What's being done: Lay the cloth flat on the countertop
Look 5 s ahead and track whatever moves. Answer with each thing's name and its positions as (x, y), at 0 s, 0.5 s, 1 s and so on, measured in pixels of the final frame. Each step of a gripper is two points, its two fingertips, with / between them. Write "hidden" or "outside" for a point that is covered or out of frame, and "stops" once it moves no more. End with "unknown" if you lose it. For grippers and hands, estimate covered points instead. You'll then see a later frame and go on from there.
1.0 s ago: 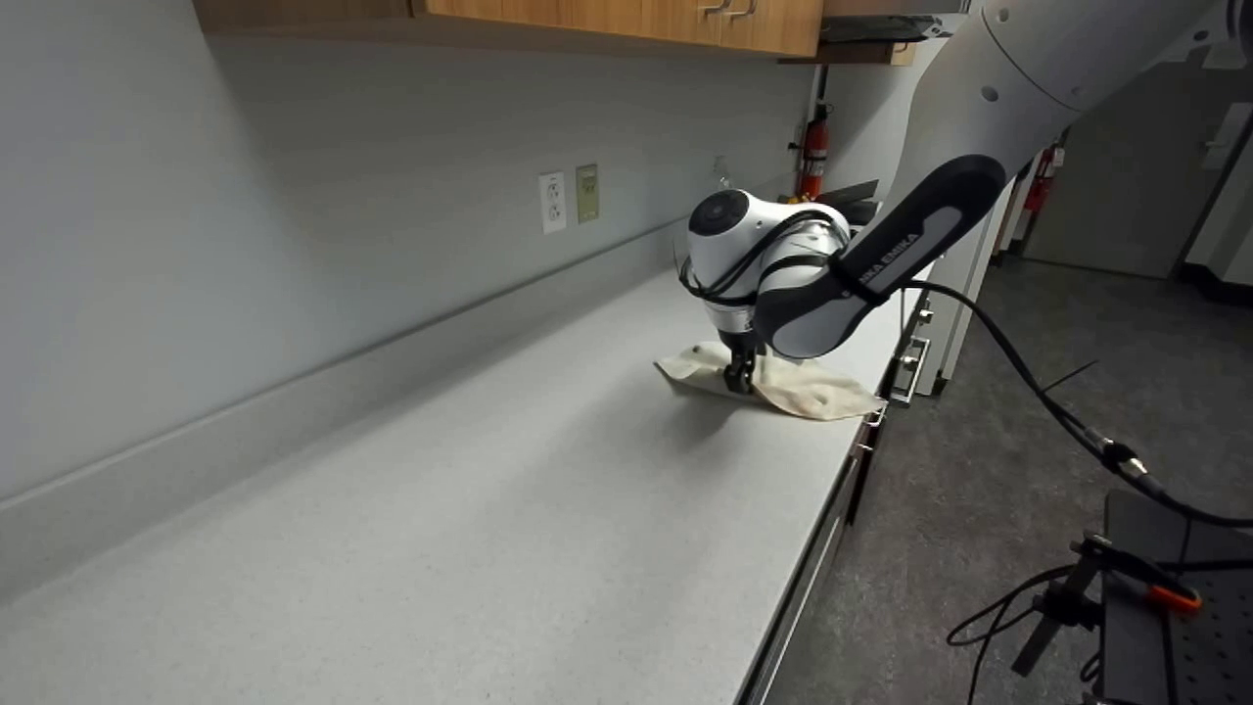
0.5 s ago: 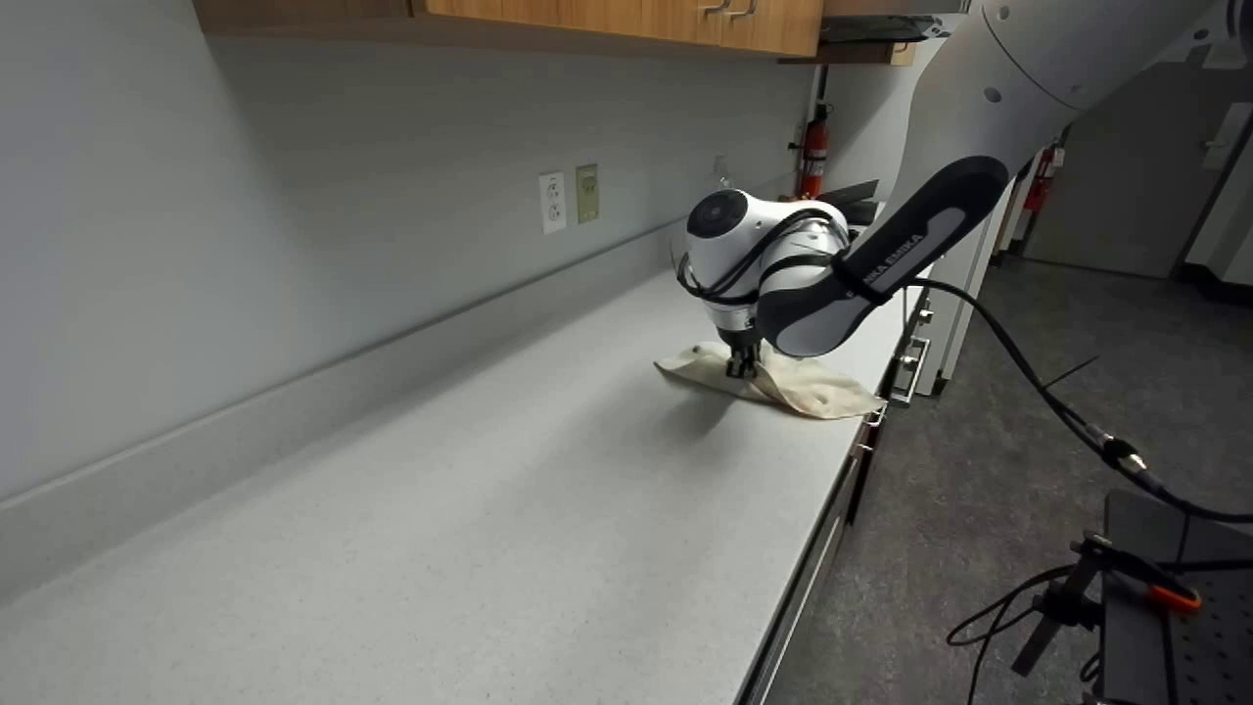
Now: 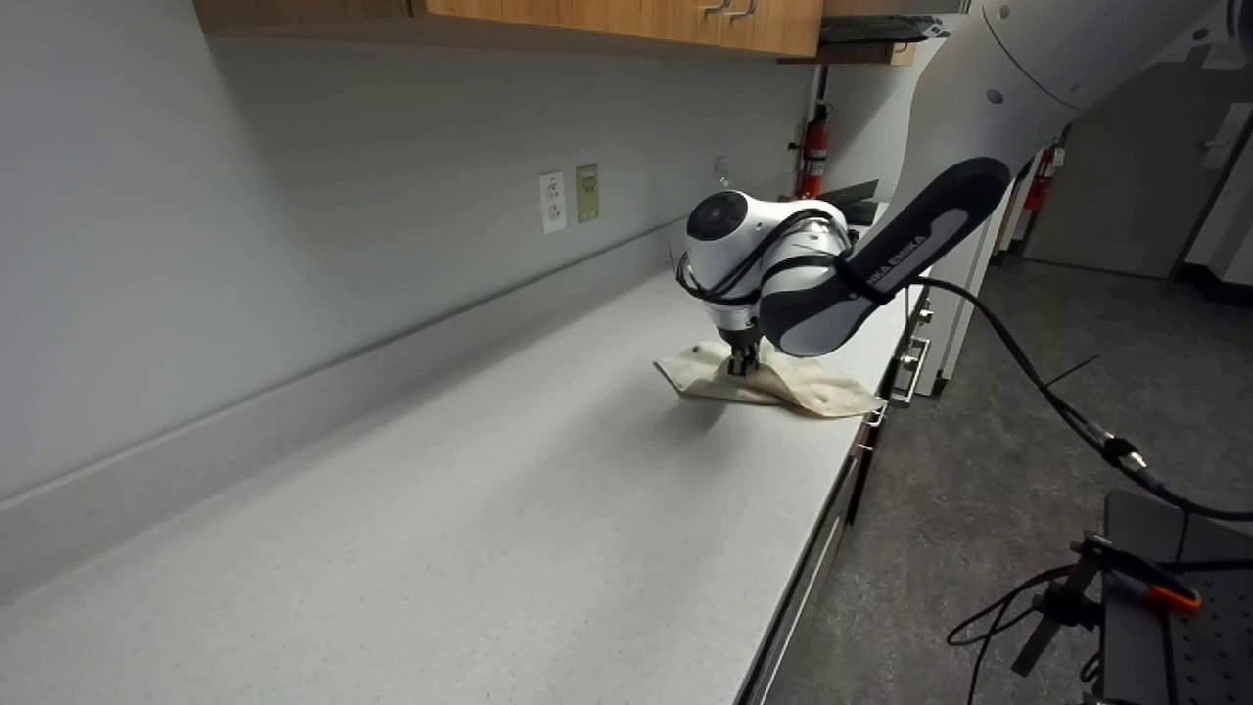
stained beige cloth: (767, 382) (765, 382) (754, 388) (744, 400) stops
gripper: (752, 363)/(752, 364) (738, 377)/(738, 377) (698, 371)/(698, 372) (727, 416)/(727, 416) (741, 451)/(739, 463) (749, 424)/(740, 459) (764, 391)/(754, 424) (780, 394)/(776, 402) (795, 425)/(795, 425) (801, 429)/(800, 429) (806, 432)/(806, 432)

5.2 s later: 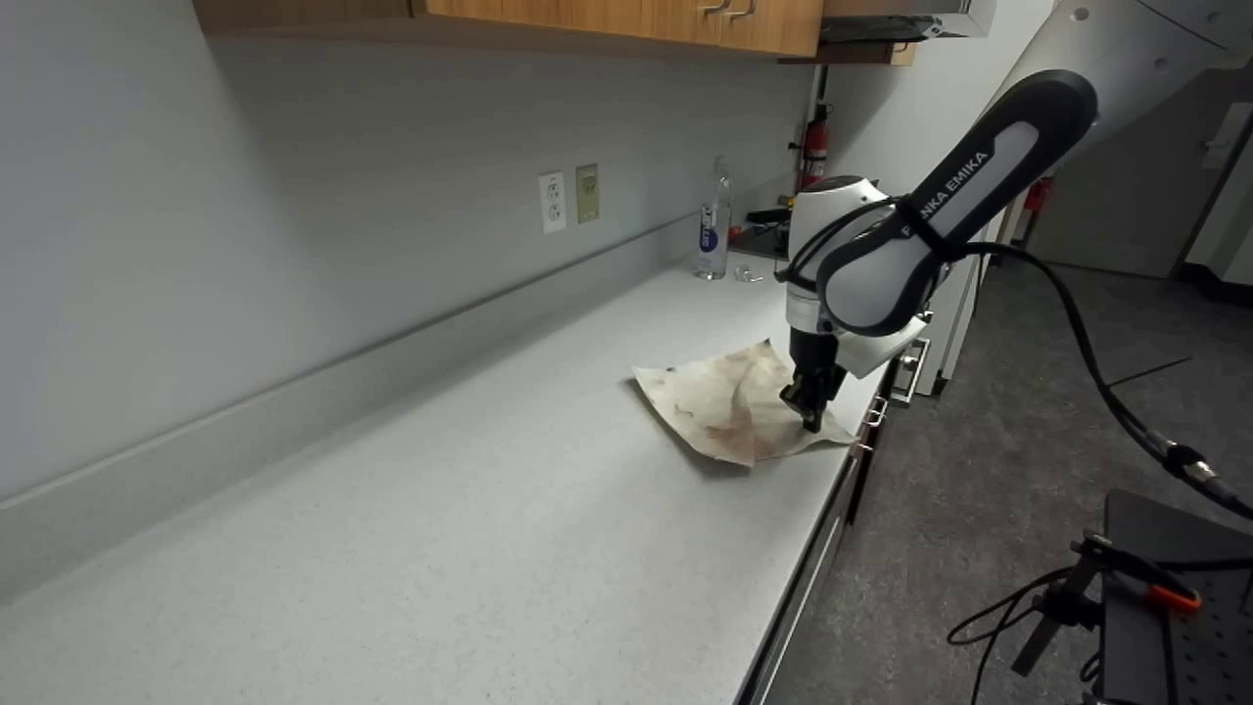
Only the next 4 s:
gripper: (812, 428)/(812, 429) (843, 414)/(843, 414) (845, 411)/(844, 411) (828, 379)/(827, 380) (773, 315)/(773, 315) (755, 280)/(741, 293) (758, 261)/(725, 287) stops

